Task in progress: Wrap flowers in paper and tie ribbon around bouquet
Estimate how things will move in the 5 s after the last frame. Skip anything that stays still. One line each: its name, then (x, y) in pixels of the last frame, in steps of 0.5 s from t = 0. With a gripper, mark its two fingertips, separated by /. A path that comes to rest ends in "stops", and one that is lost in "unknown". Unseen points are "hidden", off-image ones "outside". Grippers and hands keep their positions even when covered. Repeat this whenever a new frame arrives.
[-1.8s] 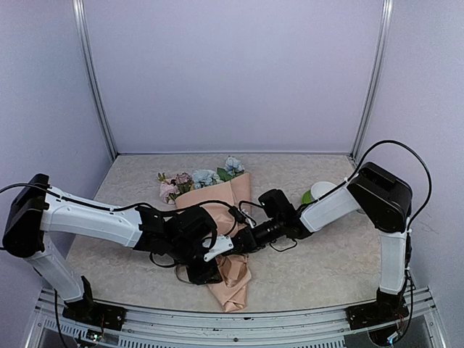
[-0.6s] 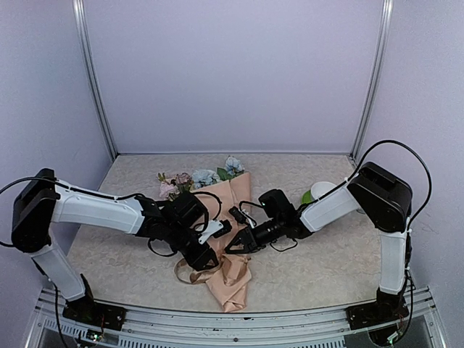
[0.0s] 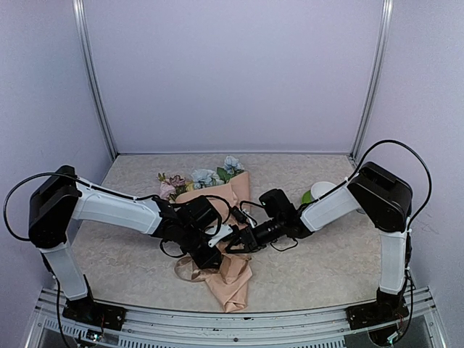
tan satin ribbon: (210, 266) (210, 262) (210, 258) (212, 243) (215, 246) (220, 248) stops
robot's left gripper: (218, 263)/(220, 267) (213, 248)/(213, 248) (204, 243)/(205, 244) (202, 212)/(204, 213) (210, 226)/(211, 227) (218, 238)/(219, 238) (218, 238)/(219, 238) (218, 238)/(220, 239) (208, 217)/(219, 222) (179, 240)/(192, 245) (185, 255)/(188, 256)
robot's right gripper: (227, 250)/(231, 250) (228, 250)/(231, 250) (231, 251)/(232, 251) (231, 251)/(232, 251) (230, 248)/(234, 248) (240, 232)/(247, 232) (231, 225)/(237, 224) (226, 232)/(226, 232) (238, 237)/(238, 237) stops

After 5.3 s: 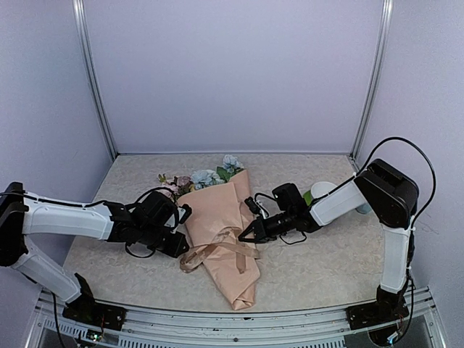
tan satin ribbon: (221, 250) (221, 250) (223, 248) (223, 246) (224, 241) (223, 242) (222, 244) (221, 242) (221, 240) (220, 239) (222, 244)
robot's left gripper: (184, 247)/(188, 249) (198, 235)/(212, 244) (214, 242)/(223, 249) (221, 241)/(222, 242) (223, 239)/(223, 239) (227, 234)/(227, 234) (223, 232)/(223, 232) (222, 225)/(222, 225) (223, 221)/(223, 221) (228, 219)/(228, 219) (232, 219)/(232, 219)
robot's right gripper: (240, 238)/(240, 238) (240, 238)/(240, 238) (240, 238)/(240, 238) (239, 236)/(240, 236) (239, 209)/(239, 209) (237, 219)/(237, 219) (232, 247)/(234, 247) (234, 253)/(240, 251) (249, 228)/(254, 227) (233, 251)/(235, 250) (234, 241)/(234, 241)

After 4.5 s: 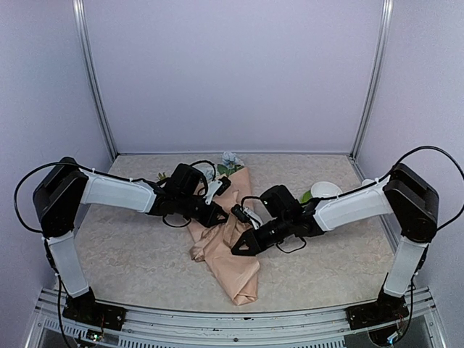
tan satin ribbon: (220, 239) (222, 244) (225, 249) (228, 249) (230, 249) (230, 249) (230, 249) (229, 247) (227, 246) stops
robot's left gripper: (228, 219)/(228, 219) (232, 219)/(232, 219) (238, 249)/(238, 249) (234, 257)/(234, 257) (234, 257)/(234, 257) (235, 256)/(236, 256) (235, 256)/(236, 257) (235, 256)/(235, 257) (234, 256)/(234, 257) (228, 236)/(238, 251) (202, 224)/(217, 234)
robot's right gripper: (233, 251)/(235, 250) (234, 241)/(234, 241) (236, 237)/(236, 237) (256, 248)/(256, 248) (247, 238)/(248, 238) (240, 244)/(242, 245) (239, 241)/(244, 243) (230, 236)/(235, 238) (231, 224)/(231, 224) (235, 217)/(235, 217) (237, 221)/(237, 221)

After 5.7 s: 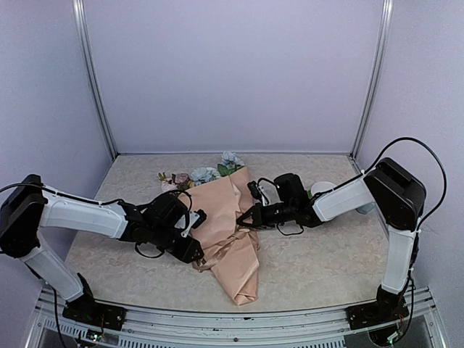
flower bouquet in peach paper: (219, 217) (218, 217) (219, 217) (218, 217) (217, 217) (216, 217) (215, 217) (214, 216) (210, 213) (212, 210) (214, 207)
tan satin ribbon: (226, 244) (227, 244) (219, 237) (216, 236) (218, 237) (224, 238) (229, 240) (225, 229) (218, 220) (223, 224) (231, 228)
robot's left gripper: (193, 250)/(203, 256) (203, 259)/(204, 260) (200, 233)/(200, 233) (179, 233)/(179, 233) (175, 236)/(175, 236) (173, 233)/(173, 233) (167, 251)/(167, 251) (190, 238)/(190, 238) (165, 243)/(165, 243) (163, 252)/(163, 252) (159, 255)/(159, 255)
robot's right gripper: (238, 222)/(238, 222) (238, 222)/(238, 222) (241, 220)/(241, 220) (255, 224)/(255, 224) (272, 224)/(272, 225) (286, 229)/(286, 229) (294, 213)/(294, 213) (270, 195)/(270, 195) (267, 167)/(267, 167) (292, 180)/(292, 180) (311, 194)/(311, 194)

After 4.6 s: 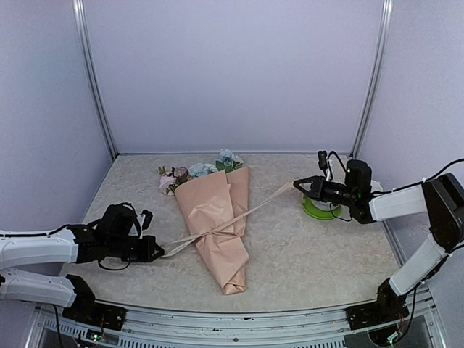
tan satin ribbon: (224, 225) (232, 228) (232, 231) (233, 234) (233, 236) (233, 236) (234, 237) (234, 238) (240, 233) (246, 228) (246, 237)
robot's left gripper: (162, 252)/(162, 252) (158, 255)/(158, 255) (147, 242)/(147, 242) (142, 238)/(142, 238) (141, 237)/(141, 237) (141, 237)/(141, 237) (141, 237)/(141, 237) (140, 236)/(140, 236) (167, 225)/(167, 225) (195, 198)/(195, 198) (203, 205)/(203, 205)
robot's right gripper: (295, 183)/(295, 183) (314, 193)/(314, 193) (329, 214)/(329, 214) (338, 220)/(338, 220) (342, 229)/(342, 229) (343, 231)/(343, 231) (343, 234)/(343, 234) (344, 236)/(344, 236) (340, 195)/(340, 195) (301, 217)/(301, 217) (280, 222)/(299, 216)

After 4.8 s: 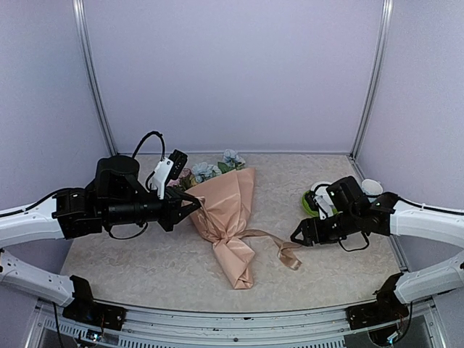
robot's left gripper: (201, 203)/(201, 203) (203, 205)/(203, 205) (200, 206)/(200, 206) (187, 216)/(194, 221) (192, 250)/(203, 263) (207, 237)/(213, 245) (216, 234)/(220, 240) (220, 238)/(222, 240) (216, 232)/(216, 232) (207, 248)/(207, 248) (201, 243)/(209, 255)
robot's right gripper: (291, 238)/(308, 237) (230, 240)/(239, 222) (212, 231)/(215, 221) (215, 227)/(215, 226) (218, 222)/(218, 222) (219, 222)/(219, 222) (219, 226)/(219, 226) (218, 226)/(218, 226) (216, 235)/(217, 228) (215, 229)/(215, 228) (216, 232)/(216, 232)

